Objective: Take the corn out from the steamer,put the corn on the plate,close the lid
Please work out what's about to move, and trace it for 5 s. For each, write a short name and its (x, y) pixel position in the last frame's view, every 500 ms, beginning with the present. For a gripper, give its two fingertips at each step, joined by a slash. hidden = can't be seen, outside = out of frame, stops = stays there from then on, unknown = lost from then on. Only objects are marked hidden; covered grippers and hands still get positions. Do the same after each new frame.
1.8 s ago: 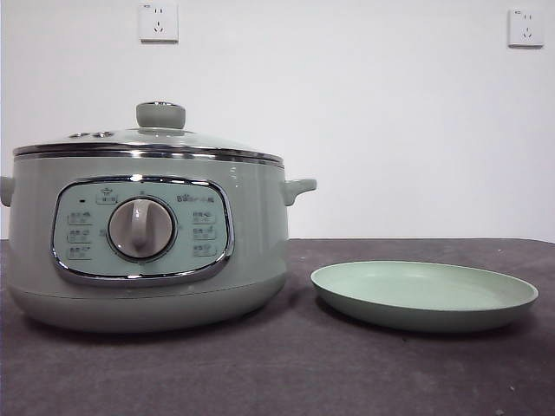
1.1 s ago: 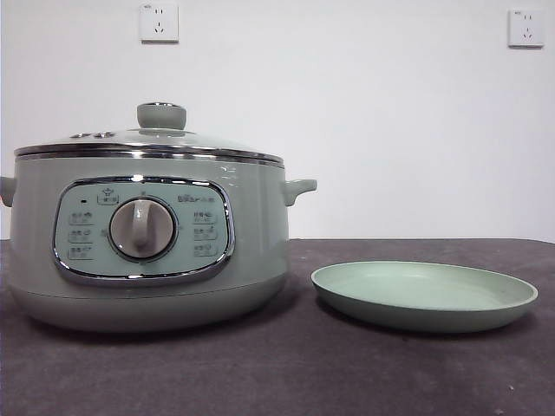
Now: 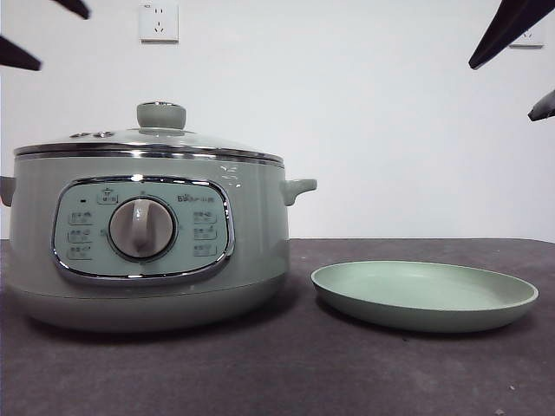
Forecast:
glass steamer lid with knob: (149, 139) (149, 139) (149, 139) (148, 137) (126, 86) (97, 19) hidden hidden (39, 3) (72, 15) (96, 21)
yellow corn cob: hidden hidden hidden hidden hidden hidden hidden hidden (221, 115) (329, 105) (410, 198)
left gripper: (40, 66)/(88, 16) (103, 94)/(155, 64) (142, 117)/(192, 105) (140, 124)/(182, 119) (139, 120)/(181, 116) outside outside outside outside outside outside
right gripper: (471, 67)/(530, 117) (471, 67)/(530, 117) (471, 67)/(530, 117) (465, 61)/(522, 112) (419, 30)/(463, 81) (288, 28)/(331, 72) (160, 154)/(217, 175) (160, 216)/(183, 216) (196, 142)/(212, 139) (316, 94)/(331, 88) (393, 189)/(409, 181)

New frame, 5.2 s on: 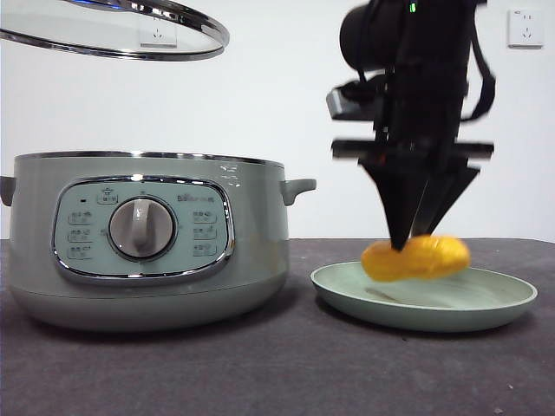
glass steamer lid with knob: (97, 21) (100, 24) (114, 50) (137, 105) (154, 140) stops
yellow corn cob: (415, 258) (413, 276) (412, 283) stops
left gripper: outside outside outside (128, 77)/(172, 79) (146, 127)/(188, 124) (145, 126)/(195, 123) (111, 38)/(168, 16) outside outside outside outside
right gripper: (398, 250)/(416, 243) (391, 266)/(427, 261) (380, 193)/(446, 192) (407, 77)/(473, 88) (439, 44)/(507, 56) (444, 47)/(512, 58) (441, 38)/(504, 48) outside outside (551, 24)/(553, 44) (553, 25)/(553, 45)

